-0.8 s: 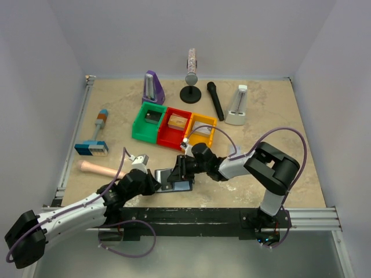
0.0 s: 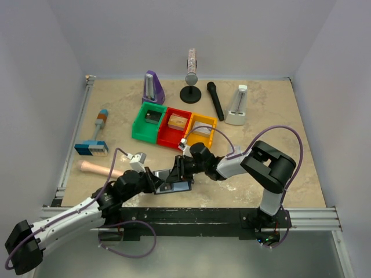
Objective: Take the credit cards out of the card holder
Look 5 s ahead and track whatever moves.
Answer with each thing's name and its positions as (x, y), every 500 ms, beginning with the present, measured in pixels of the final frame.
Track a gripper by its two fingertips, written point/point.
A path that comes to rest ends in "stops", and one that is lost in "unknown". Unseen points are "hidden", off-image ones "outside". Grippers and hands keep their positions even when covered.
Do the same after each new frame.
black credit card: (165, 180) (165, 180) (165, 180) (167, 180) (168, 180) (169, 179) (171, 179) (173, 178) (175, 177) (176, 176) (193, 176)
robot's right gripper: (166, 181)/(169, 182) (166, 181)/(169, 182) (166, 181)/(169, 182) (165, 181)/(169, 181) (164, 181)/(168, 181) (165, 179)/(169, 180) (168, 180)/(172, 181) (170, 180)/(172, 180) (172, 179)/(173, 179) (175, 178)/(175, 178) (188, 171)/(188, 171)

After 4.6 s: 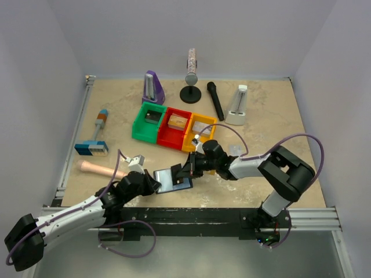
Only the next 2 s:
black credit card: (177, 174) (199, 176) (221, 179) (224, 178) (224, 180)
robot's right gripper: (177, 176)/(177, 176) (199, 167)/(199, 167) (224, 180)/(224, 180) (224, 179)/(226, 180) (226, 181)/(232, 184)

